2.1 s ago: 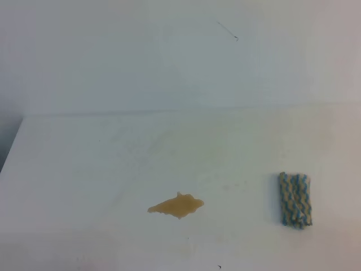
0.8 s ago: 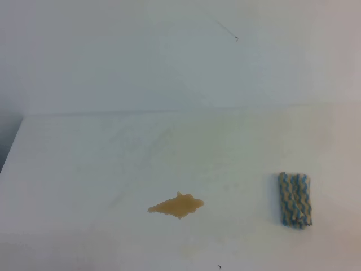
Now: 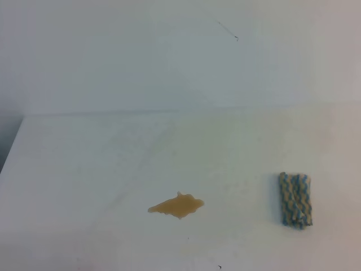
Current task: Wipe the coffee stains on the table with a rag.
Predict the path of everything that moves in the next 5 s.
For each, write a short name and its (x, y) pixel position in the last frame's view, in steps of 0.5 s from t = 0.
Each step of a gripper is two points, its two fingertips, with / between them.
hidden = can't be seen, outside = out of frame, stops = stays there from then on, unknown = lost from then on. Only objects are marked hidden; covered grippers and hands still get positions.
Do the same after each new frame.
blue and yellow zigzag rag: (296, 200) (296, 200) (296, 200) (296, 200) (296, 200) (295, 201) (295, 201) (269, 187) (233, 191) (196, 199) (187, 203)
robot's right gripper: outside outside outside outside (342, 165)/(357, 164) (288, 174)/(330, 167) (285, 196)/(311, 192) (283, 189)/(283, 189) (224, 180)/(224, 180) (199, 204)/(199, 204) (186, 206)/(186, 206)

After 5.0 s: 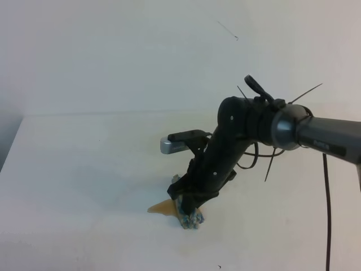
blue and yellow zigzag rag: (187, 203) (178, 208) (173, 209) (168, 210) (161, 214) (159, 216) (174, 205) (225, 202) (283, 202) (300, 211) (295, 217)
robot's right gripper: (186, 206)/(186, 206) (177, 209)/(177, 209) (172, 210)/(172, 210) (166, 210)/(166, 210) (161, 215)/(161, 215) (156, 221)/(157, 221) (181, 207)/(181, 207) (219, 165)/(219, 164) (300, 175)/(300, 175) (297, 192)/(323, 186) (313, 163)/(329, 158)

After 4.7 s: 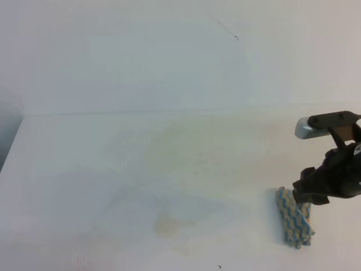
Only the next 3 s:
robot's right gripper: (293, 186)/(327, 178) (336, 149)/(338, 149) outside outside outside outside outside

